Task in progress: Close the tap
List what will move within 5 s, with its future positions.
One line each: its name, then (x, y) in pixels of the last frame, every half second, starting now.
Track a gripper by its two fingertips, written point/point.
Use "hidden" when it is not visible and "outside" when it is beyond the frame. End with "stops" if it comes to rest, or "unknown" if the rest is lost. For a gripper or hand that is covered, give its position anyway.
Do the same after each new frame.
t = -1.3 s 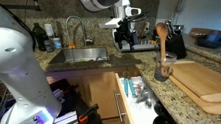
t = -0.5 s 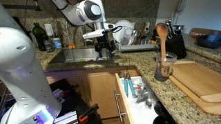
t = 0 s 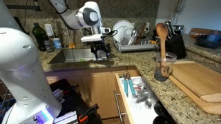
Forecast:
gripper: (108, 57)/(98, 58) (94, 55)/(85, 55) (94, 52)/(85, 52) (87, 42)/(78, 41) (89, 39)/(80, 38) (91, 33)/(83, 32) (94, 31)/(87, 30) (97, 30)/(90, 29) (101, 33)/(93, 31) (102, 35)/(95, 33) (103, 37)/(96, 35)

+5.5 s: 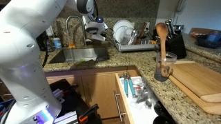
gripper: (103, 38)/(96, 37) (102, 40)/(96, 39) (99, 40)/(92, 39) (100, 39)/(93, 39) (100, 35)/(94, 35) (98, 31)/(91, 30) (98, 30)/(91, 29) (101, 30)/(94, 29) (104, 31)/(97, 31) (105, 32)/(98, 32) (109, 35)/(103, 34)

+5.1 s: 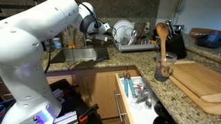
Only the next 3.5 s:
gripper: (109, 35)/(103, 33) (108, 41)/(102, 39) (98, 42)/(93, 38) (96, 40)/(92, 34) (96, 39)/(91, 34) (96, 39)/(91, 34) (95, 41)/(90, 35) (93, 41)/(89, 36)

